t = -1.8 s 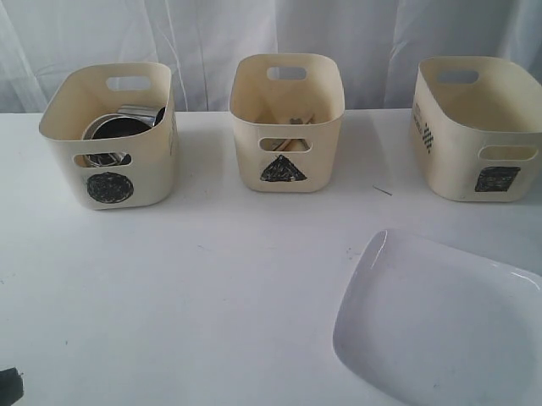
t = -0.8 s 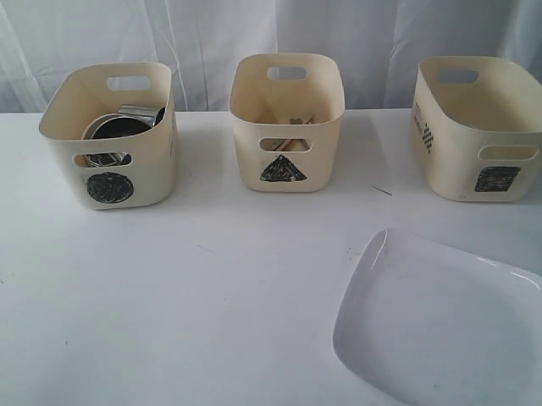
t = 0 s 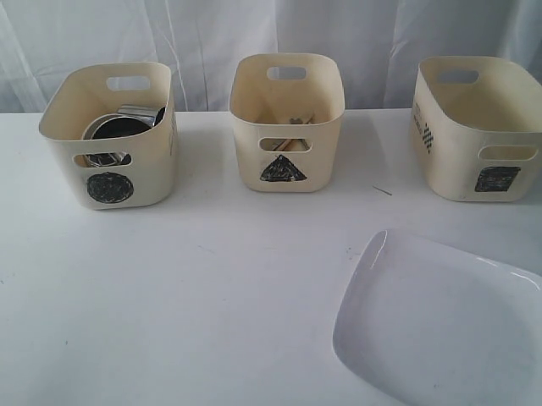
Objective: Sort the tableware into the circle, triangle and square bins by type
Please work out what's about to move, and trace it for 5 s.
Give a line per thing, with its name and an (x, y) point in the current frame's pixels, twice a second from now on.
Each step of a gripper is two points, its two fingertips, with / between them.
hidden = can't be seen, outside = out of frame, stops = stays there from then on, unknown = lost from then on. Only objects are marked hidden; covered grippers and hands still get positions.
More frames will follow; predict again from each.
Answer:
robot's right gripper: outside outside outside (508, 283)/outside (514, 268)/outside (477, 350)/(496, 297) (441, 393)/(459, 340) (339, 383)/(363, 335) (328, 404)/(350, 357) (326, 391)/(344, 347) (344, 361)/(363, 321)

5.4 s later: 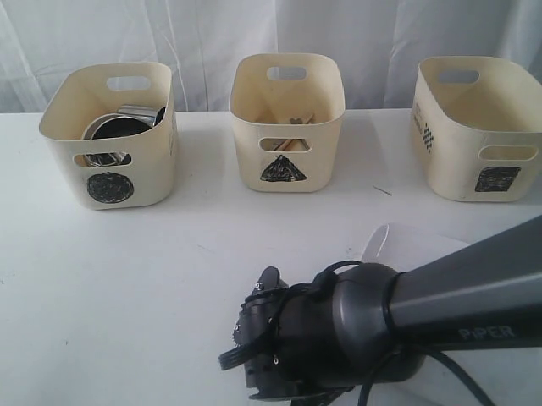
white square plate: (450, 316) (432, 297) (440, 276) (478, 256) (482, 201) (493, 149) (506, 99) (518, 49) (497, 57) (474, 78) (471, 85)
robot's right gripper: (346, 358)/(356, 338) (330, 347)/(339, 333) (340, 285)/(344, 281) (381, 265)/(386, 262) (389, 226)/(394, 222) (395, 151)/(400, 147) (449, 13)/(455, 8) (449, 3)/outside (440, 19)/(444, 17) (422, 41)/(425, 39) (431, 51)/(435, 49)

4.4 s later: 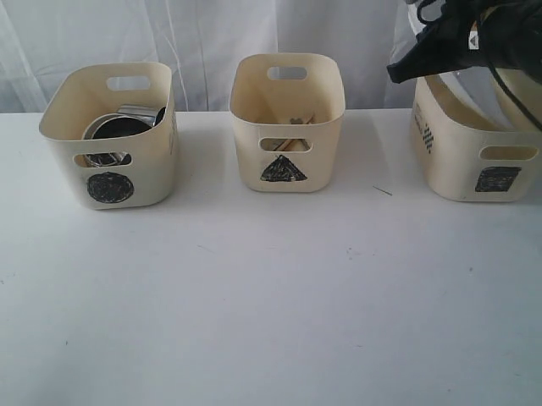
white square plate: (474, 77) (472, 83) (467, 88) (451, 107) stops
robot's right gripper: (424, 39)/(428, 37) (428, 48)/(431, 46) (430, 51)/(434, 50) (422, 45)/(436, 38) (429, 26)/(445, 18) (471, 50)/(472, 49) (511, 114)/(511, 114) outside outside outside outside

